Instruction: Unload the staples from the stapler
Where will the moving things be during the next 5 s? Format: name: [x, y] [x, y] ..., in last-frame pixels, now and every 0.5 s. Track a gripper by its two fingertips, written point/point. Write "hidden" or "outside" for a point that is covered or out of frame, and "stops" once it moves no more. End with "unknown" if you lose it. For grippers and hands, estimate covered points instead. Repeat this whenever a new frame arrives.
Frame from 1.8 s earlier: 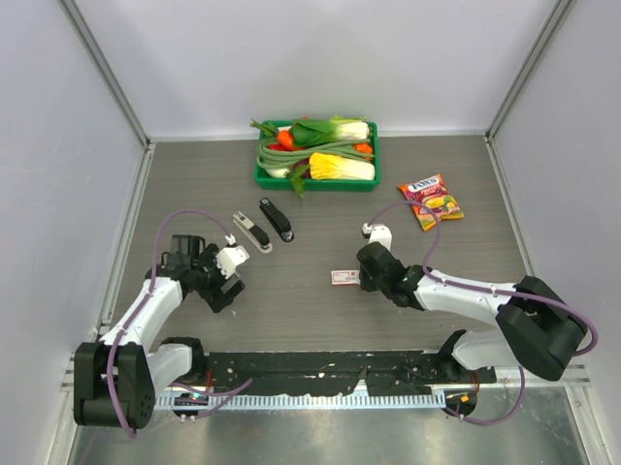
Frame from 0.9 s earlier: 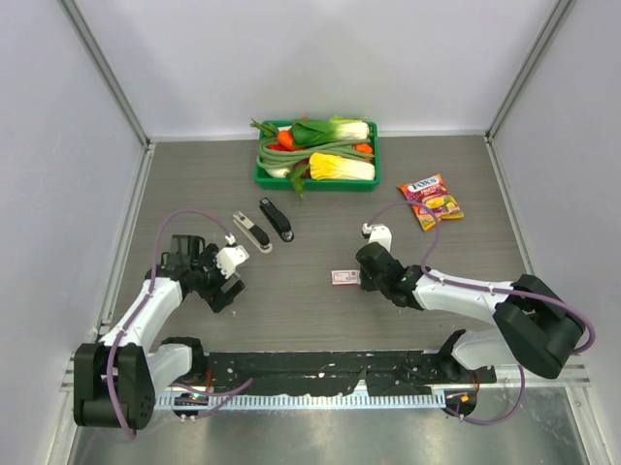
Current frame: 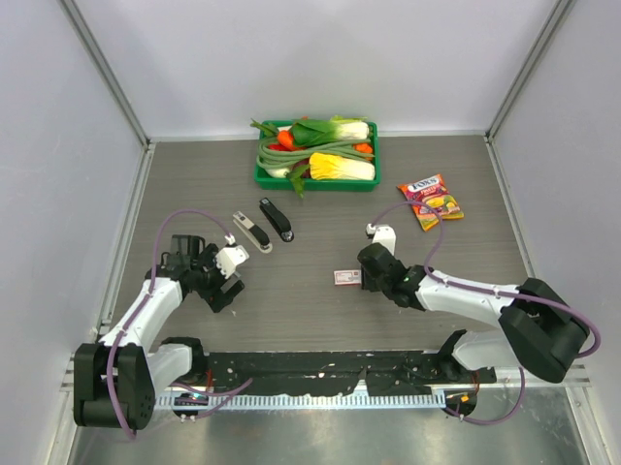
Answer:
robot's right gripper: [365, 276]/[375, 275] [362, 265]/[368, 264] [364, 273]/[372, 272] stops

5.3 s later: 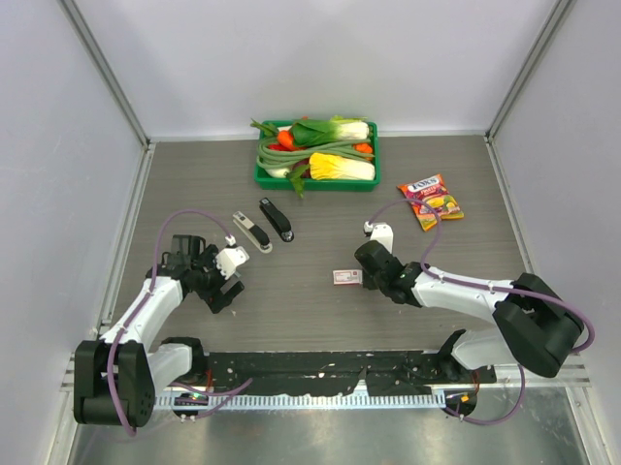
robot's left gripper: [213, 276]/[230, 302] [213, 276]/[230, 302] [212, 277]/[230, 303] [212, 277]/[229, 303] [212, 278]/[229, 304] [212, 279]/[229, 305] [212, 279]/[229, 305] [212, 279]/[229, 305] [213, 275]/[230, 301] [210, 271]/[228, 297] [206, 263]/[223, 291]

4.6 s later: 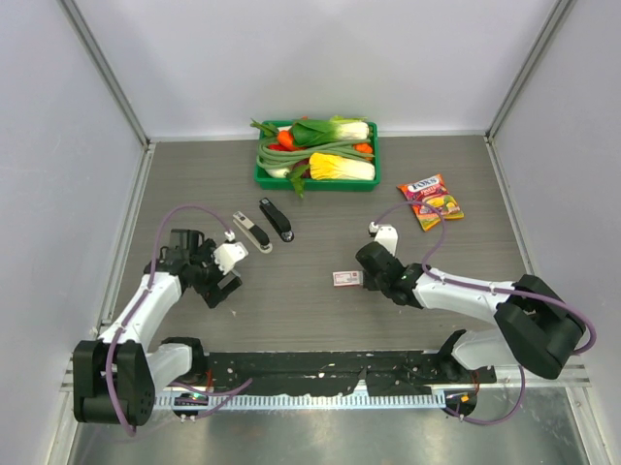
small silver staple strip: hidden hidden hidden hidden hidden hidden hidden [300, 245] [302, 212] stops
robot's left gripper: [208, 270]/[226, 296] [207, 255]/[224, 283] [230, 253]/[230, 285] [240, 263]/[234, 282] [239, 272]/[235, 283] [244, 275]/[242, 278] [272, 267]/[271, 270] [307, 240]/[307, 242] [305, 199]/[305, 199] stops
robot's right gripper: [369, 276]/[369, 276] [365, 266]/[367, 266] [366, 265]/[367, 265] [366, 265]/[367, 265] [364, 261]/[365, 261] [364, 261]/[365, 261] [363, 261]/[365, 260] [334, 258]/[349, 255] [308, 245]/[319, 240] [302, 229]/[310, 222] [299, 221]/[306, 217]

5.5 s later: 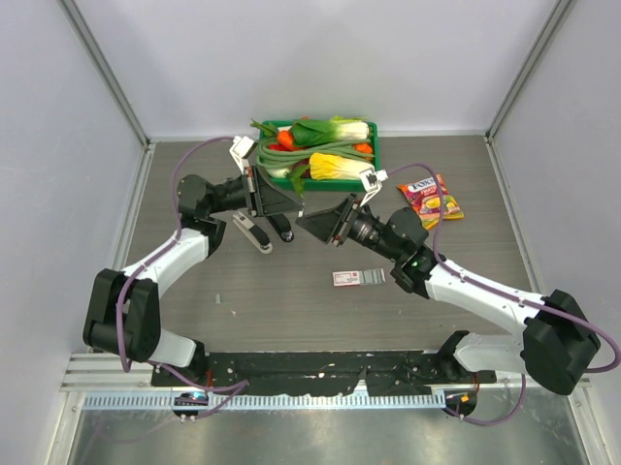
small silver staple strip: [301, 213] [301, 213] [301, 213] [317, 222] hidden hidden hidden hidden hidden hidden hidden
robot's left gripper: [303, 204]/[303, 204] [303, 205]/[303, 206] [303, 206]/[302, 206] [303, 201]/[304, 207] [245, 268]/[245, 298] [236, 285]/[237, 311] [237, 287]/[238, 312] stops
robot's right gripper: [297, 219]/[302, 217] [296, 216]/[300, 214] [297, 215]/[299, 214] [311, 224]/[314, 223] [350, 254]/[355, 253] [369, 269]/[374, 268] [374, 277]/[379, 276] stops

